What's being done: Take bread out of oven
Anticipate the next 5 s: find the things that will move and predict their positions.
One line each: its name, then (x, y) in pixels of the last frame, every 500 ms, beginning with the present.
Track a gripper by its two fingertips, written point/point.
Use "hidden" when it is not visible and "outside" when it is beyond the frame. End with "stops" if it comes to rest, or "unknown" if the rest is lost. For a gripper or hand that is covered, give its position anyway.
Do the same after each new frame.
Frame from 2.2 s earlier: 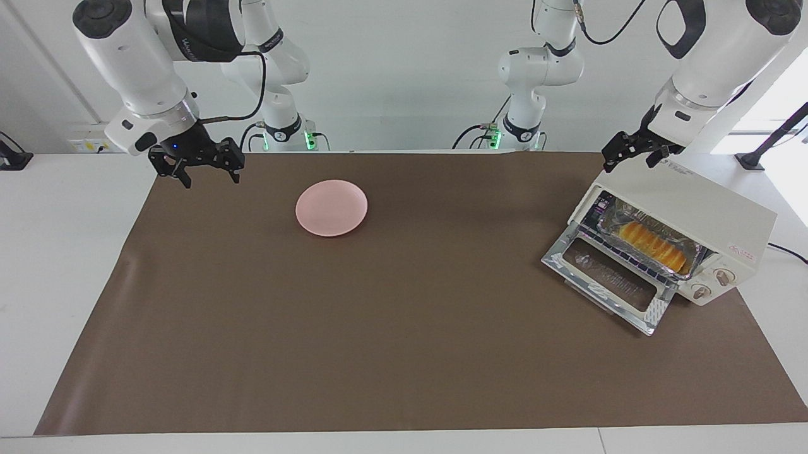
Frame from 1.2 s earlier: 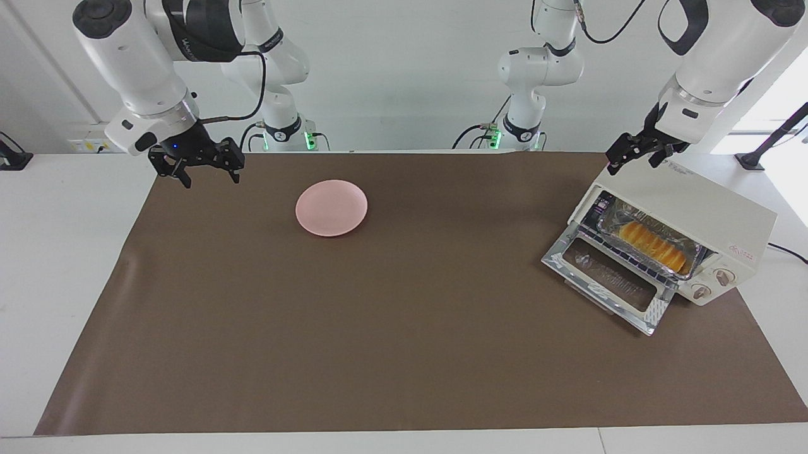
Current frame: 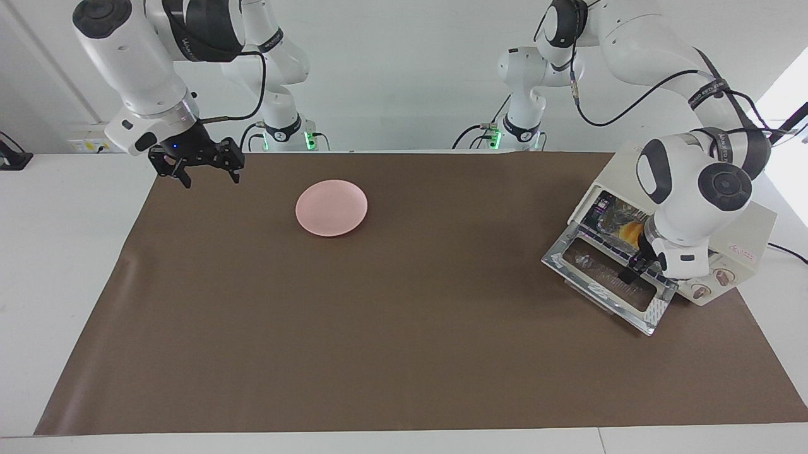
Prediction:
foil tray: (648, 241) (648, 241) (648, 241) (648, 249) (642, 270) (522, 266) (469, 263) (457, 261) stops
yellow ridged bread: (653, 246) (653, 246) (653, 246) (653, 257) (644, 281) (514, 276) (460, 271) (451, 270) stops
robot's left gripper: (627, 278)/(650, 251) (615, 268)/(638, 243) (606, 272)/(628, 248) (617, 262)/(620, 258) (608, 276)/(609, 275) (482, 267)/(483, 267) (434, 256)/(434, 256) (419, 258)/(442, 257) (509, 239)/(548, 230) (619, 176)/(657, 167) (610, 170)/(648, 161)
robot's right gripper: (190, 184)/(235, 180) (190, 184)/(235, 180) (190, 184)/(235, 180) (190, 184)/(235, 179) (190, 184)/(235, 179) (190, 183)/(235, 179) (189, 183)/(234, 179) (189, 183)/(233, 179) (239, 183)/(282, 182) (336, 209)/(375, 211) (397, 243)/(432, 248)

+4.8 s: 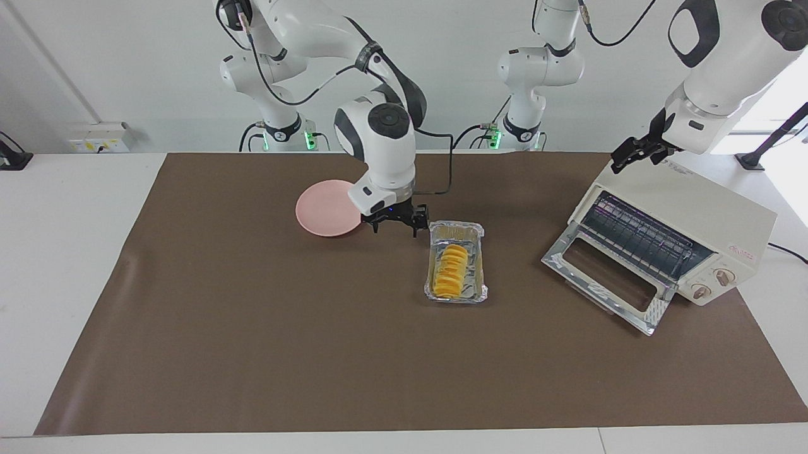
foil tray: (456, 261) (456, 261) (456, 262) (446, 263) (418, 277) (342, 290) (307, 296) stops
yellow ridged bread: (451, 270) (451, 270) (451, 270) (439, 272) (410, 285) (336, 300) (305, 306) stops
robot's right gripper: (371, 228)/(408, 232) (405, 253)/(438, 260) (412, 259)/(432, 262) (423, 262)/(424, 262) (391, 270)/(391, 270) (313, 286)/(314, 286) (282, 297)/(283, 297) (272, 284)/(296, 285) (280, 279)/(317, 280) (288, 289)/(324, 289) (299, 292)/(314, 292)

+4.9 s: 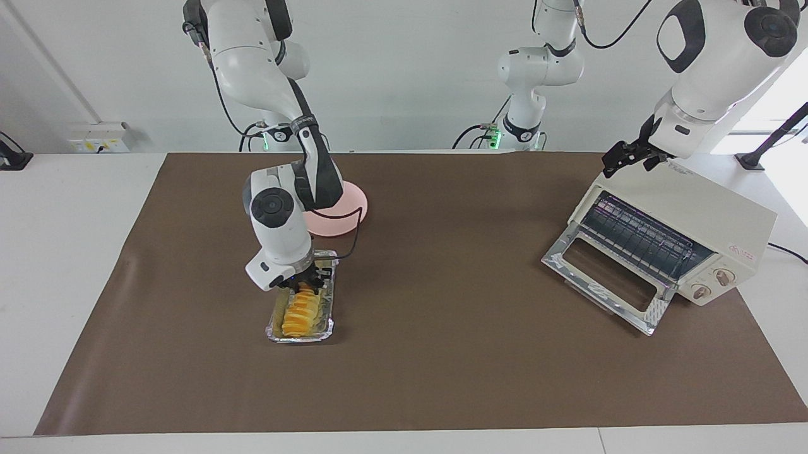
yellow ridged bread: (302, 309) (298, 307) (297, 273) (321, 209) (328, 198) (333, 214) stops
robot's right gripper: (297, 292)/(316, 292) (299, 288)/(304, 289) (299, 253)/(304, 253) (322, 190)/(327, 191) (330, 182)/(334, 182) (335, 203)/(340, 203) (328, 203)/(348, 202) (304, 185)/(340, 183) (220, 163)/(262, 155) (184, 142)/(231, 135) (178, 150)/(224, 145)

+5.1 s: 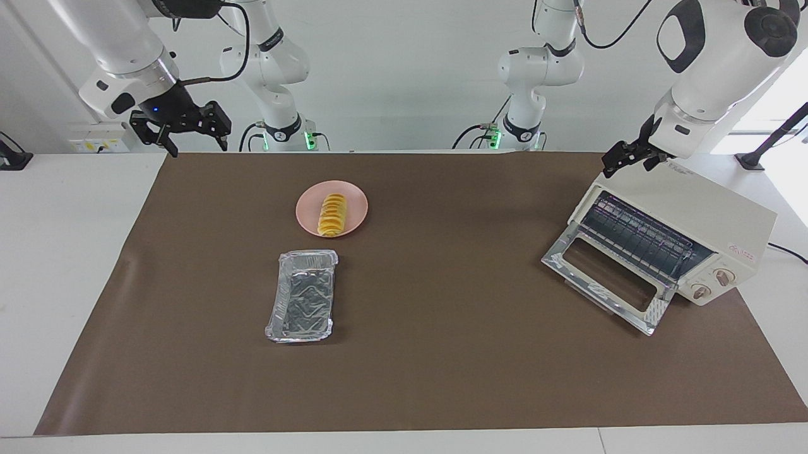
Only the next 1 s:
robot's right gripper: (177, 153)/(223, 147) (177, 165)/(223, 160) (177, 171)/(223, 168)

